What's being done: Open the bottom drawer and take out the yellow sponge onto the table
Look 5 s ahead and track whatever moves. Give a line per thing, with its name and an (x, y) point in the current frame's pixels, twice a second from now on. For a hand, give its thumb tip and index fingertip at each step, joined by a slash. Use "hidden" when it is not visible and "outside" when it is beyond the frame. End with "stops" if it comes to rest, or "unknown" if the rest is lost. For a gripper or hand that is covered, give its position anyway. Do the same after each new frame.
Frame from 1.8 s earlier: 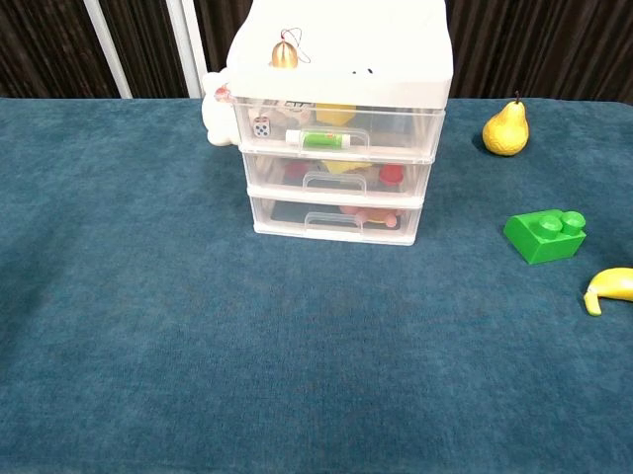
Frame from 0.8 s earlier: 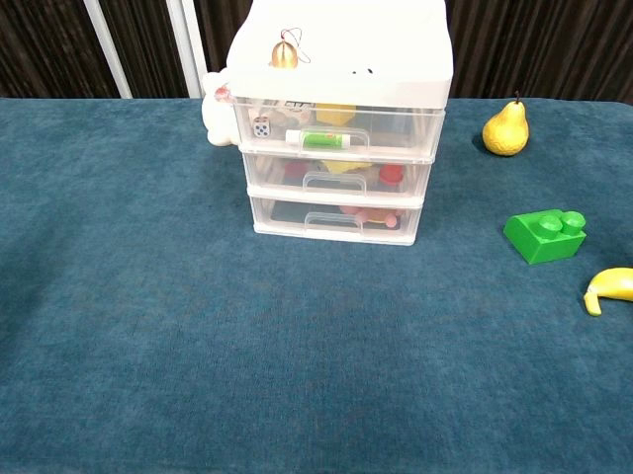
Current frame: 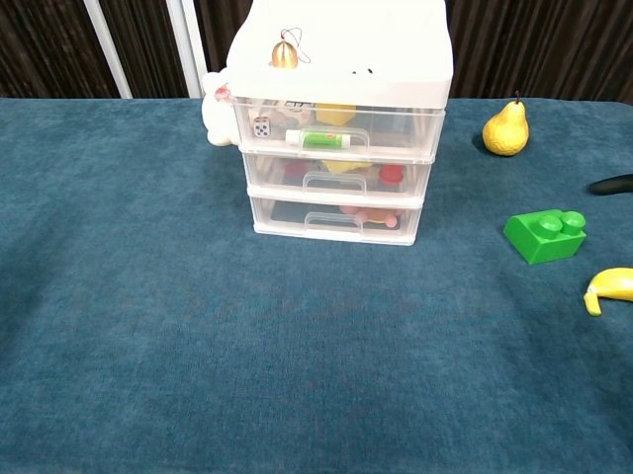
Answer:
yellow sponge in clear wrapper: (345, 165) (345, 165) (345, 165) (345, 165) (345, 165) (345, 165) (345, 165) (343, 165) (341, 165) (337, 167) (333, 174)
clear plastic drawer: (338, 161) (338, 161) (338, 161) (338, 161) (338, 161) (338, 161) (338, 161) (336, 161) (334, 161) (330, 163) (325, 169)
black and silver robot hand: (631, 281)/(590, 189) (453, 298)/(425, 211) (383, 277)/(373, 206) (324, 257)/(328, 200) (314, 245)/(321, 192) (304, 238)/(315, 187) (297, 236)/(308, 187) (291, 237)/(303, 189) (286, 238)/(299, 189) (281, 240)/(293, 190) (275, 251)/(284, 199)

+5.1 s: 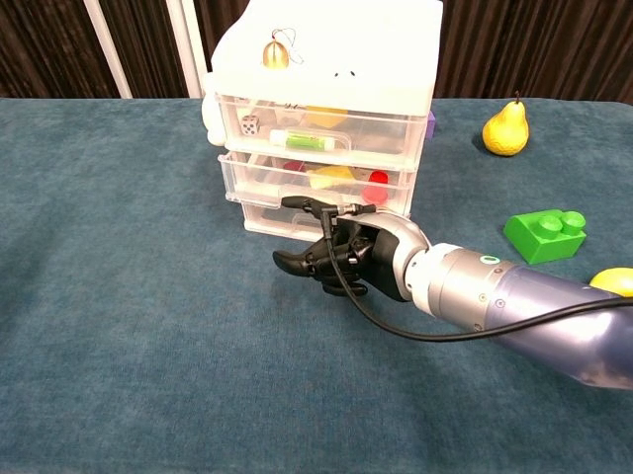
yellow sponge in clear wrapper: (331, 177) (327, 185) (325, 192) (324, 199) (323, 201) (323, 201) (323, 201) (321, 201) (321, 201) (321, 202) (320, 215)
clear plastic drawer: (323, 172) (320, 179) (318, 186) (316, 193) (315, 197) (315, 197) (315, 197) (314, 196) (314, 196) (314, 197) (312, 207)
black and silver robot hand: (273, 255)/(282, 201) (271, 267)/(276, 210) (271, 279)/(274, 219) (273, 295)/(272, 232) (276, 302)/(272, 234) (293, 288)/(285, 210) (314, 285)/(301, 205) (307, 278)/(297, 203) (298, 275)/(289, 201) (298, 281)/(286, 208) (298, 283)/(282, 222)

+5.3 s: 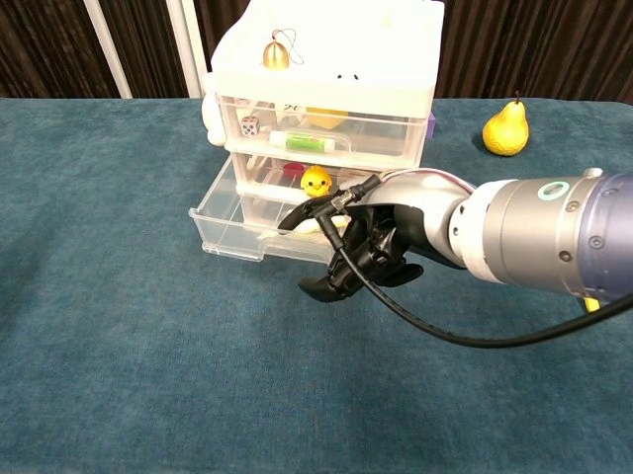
black and silver robot hand: (299, 283)/(279, 230) (299, 291)/(277, 235) (301, 277)/(280, 222) (313, 239)/(282, 168) (330, 227)/(294, 163) (334, 222)/(302, 166) (332, 224)/(299, 171) (331, 235)/(296, 188) (327, 241)/(289, 199) (326, 241)/(287, 201) (326, 242)/(286, 205)

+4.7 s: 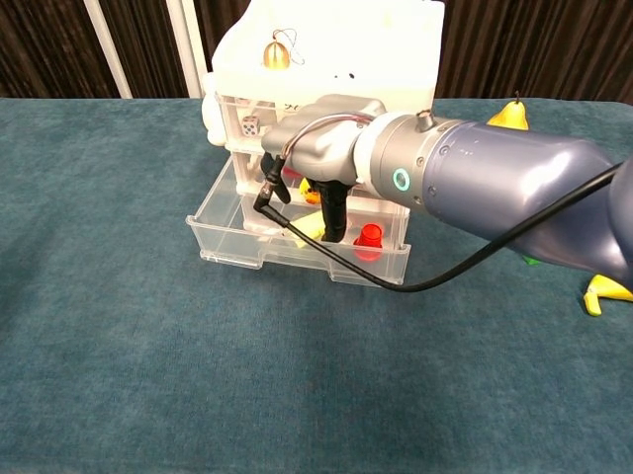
yellow sponge in clear wrapper: (315, 227) (315, 227) (315, 227) (316, 228) (316, 229) (316, 229) (314, 230) (311, 227) (310, 206) (322, 166) (408, 152)
black and silver robot hand: (326, 241)/(288, 201) (326, 243)/(284, 208) (330, 248)/(290, 214) (333, 251)/(298, 218) (332, 250)/(301, 222) (331, 249)/(302, 224) (328, 246)/(302, 221) (325, 241)/(299, 216) (323, 221)/(298, 192) (334, 185)/(313, 150) (419, 173)/(396, 134)

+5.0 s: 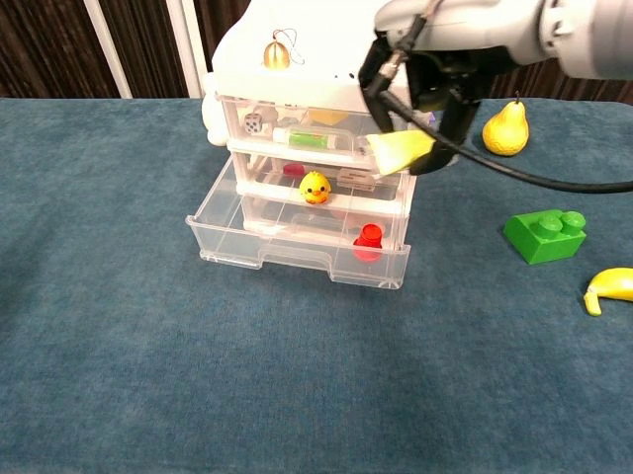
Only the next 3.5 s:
yellow sponge in clear wrapper: (401, 150) (517, 178) (568, 238) (544, 280) (507, 281) (501, 284) stops
black and silver robot hand: (411, 171)/(389, 132) (526, 196)/(505, 162) (574, 254)/(555, 221) (550, 297)/(535, 266) (522, 296)/(499, 259) (563, 284)/(515, 213) (631, 217)/(613, 144) outside

